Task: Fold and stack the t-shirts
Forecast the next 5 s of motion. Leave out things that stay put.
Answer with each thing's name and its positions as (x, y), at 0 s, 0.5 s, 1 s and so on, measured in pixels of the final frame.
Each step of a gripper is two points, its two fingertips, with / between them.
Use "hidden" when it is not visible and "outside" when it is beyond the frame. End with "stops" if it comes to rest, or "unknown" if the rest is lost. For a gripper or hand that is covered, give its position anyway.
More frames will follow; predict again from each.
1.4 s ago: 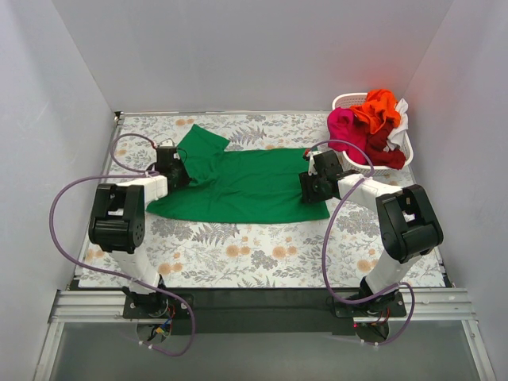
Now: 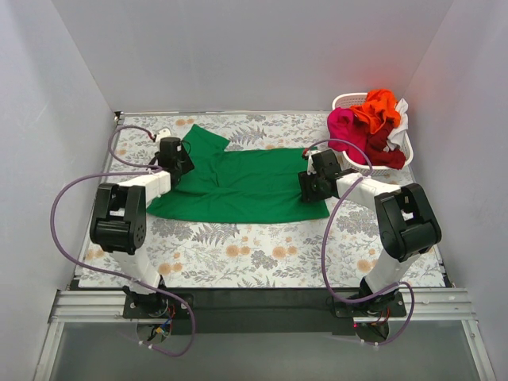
robot's left gripper: (177, 168)/(189, 163) (190, 189)/(202, 185) (173, 182)/(186, 176) (166, 188)/(178, 181) (170, 189)/(178, 185) (173, 186)/(176, 184) (169, 183)/(176, 179) (170, 183)/(176, 180) (169, 186)/(176, 182) (168, 186)/(176, 182) (173, 183)/(176, 181)

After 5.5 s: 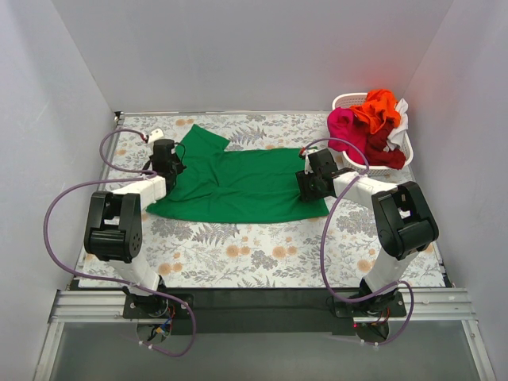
robot's left gripper: (173, 165)/(177, 163) (168, 180)/(175, 176) (171, 186)/(176, 183) (176, 180)/(178, 178) (175, 159)/(178, 158) (165, 169)/(173, 165) (195, 147)/(209, 143) (205, 172)/(217, 169) (203, 177)/(212, 174) stops

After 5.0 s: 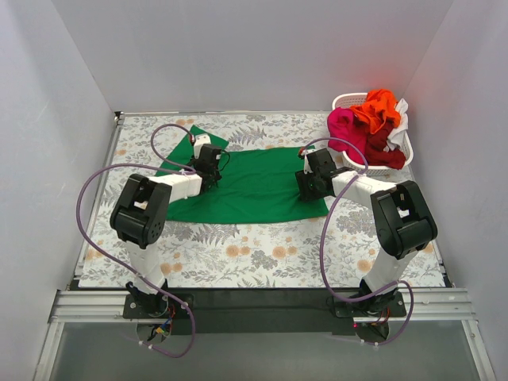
green t-shirt: (237, 183) (238, 183) (238, 182) (239, 180) (239, 179) (239, 179) (236, 181) (233, 192) (233, 196) stops
robot's left gripper: (205, 174)/(213, 173) (208, 175)/(211, 175) (209, 170)/(212, 169) (215, 167)/(219, 167) (201, 149)/(225, 145) (202, 168)/(224, 163) (195, 176)/(216, 168) (191, 184)/(211, 174) (188, 152)/(210, 142) (180, 137)/(199, 129) (187, 135)/(206, 128)
robot's right gripper: (302, 198)/(313, 196) (302, 198)/(313, 196) (302, 198)/(313, 196) (302, 198)/(313, 196) (304, 201)/(315, 198) (304, 200)/(315, 197) (304, 206)/(315, 203) (302, 222)/(313, 220) (307, 219)/(320, 217) (301, 195)/(314, 192) (298, 196)/(311, 193)

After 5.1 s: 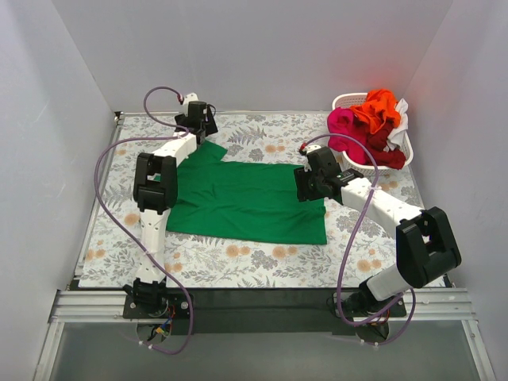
green t-shirt: (233, 198) (233, 198) (233, 198) (233, 198) (233, 198) (233, 198) (233, 198) (233, 200) (233, 202) (234, 206) (235, 210)
robot's left gripper: (190, 134)/(209, 128) (194, 138)/(204, 135) (197, 139)/(199, 138) (194, 136)/(197, 136) (193, 137)/(196, 136) (193, 137)/(196, 136) (189, 133)/(192, 132) (181, 140)/(184, 138) (169, 151)/(172, 149) (159, 159)/(162, 157) (156, 172)/(159, 170)
robot's right gripper: (298, 196)/(311, 193) (298, 195)/(311, 192) (306, 191)/(318, 189) (307, 171)/(319, 170) (311, 165)/(323, 164) (316, 166)/(322, 166) (318, 170)/(320, 170) (315, 179)/(317, 178) (315, 187)/(318, 186) (317, 192)/(320, 192) (316, 206)/(318, 206)

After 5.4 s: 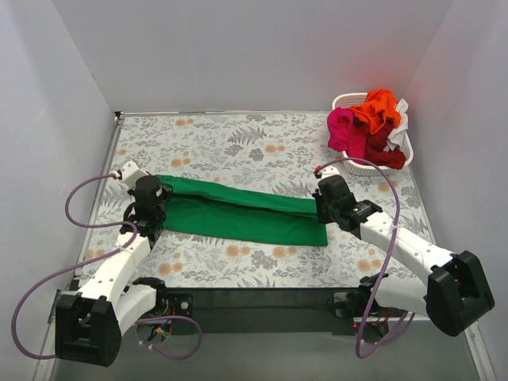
green t-shirt: (237, 214) (238, 214) (238, 214) (238, 213) (238, 212) (238, 212) (238, 211) (241, 209) (243, 208) (246, 204) (251, 198)
robot's left gripper: (155, 184)/(158, 182) (144, 197)/(163, 181) (171, 196)/(190, 183) (201, 194)/(221, 185) (198, 195)/(216, 188) (194, 201)/(212, 193) (193, 207)/(203, 203) (195, 206)/(198, 204) (197, 218)/(214, 211) (179, 205)/(202, 192) (180, 190)/(202, 178)
robot's right gripper: (319, 213)/(322, 212) (316, 225)/(329, 222) (307, 215)/(320, 211) (313, 212)/(326, 209) (321, 209)/(328, 208) (322, 203)/(324, 203) (320, 198)/(322, 198) (319, 194)/(321, 193) (321, 186)/(323, 186) (328, 184)/(330, 183) (334, 183)/(337, 183)

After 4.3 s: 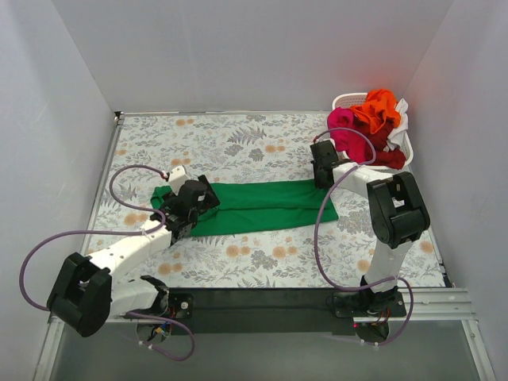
green t-shirt: (245, 207) (249, 200) (254, 194) stops
robot's left gripper: (188, 205)/(212, 194) (179, 201)/(201, 190) (185, 180)/(207, 169) (175, 182)/(198, 169) (166, 204)/(188, 190) (163, 205)/(185, 190) (164, 205)/(186, 191) (164, 206)/(185, 191) (164, 205)/(185, 190) (163, 205)/(185, 190) (169, 192)/(190, 177)
robot's right gripper: (324, 184)/(327, 184) (331, 183)/(334, 183) (332, 181)/(334, 181) (288, 170)/(300, 166) (236, 175)/(246, 170) (216, 183)/(224, 178) (215, 188)/(219, 186) (217, 198)/(220, 196) (218, 206)/(221, 203) (222, 212)/(226, 205) (237, 210)/(242, 204)

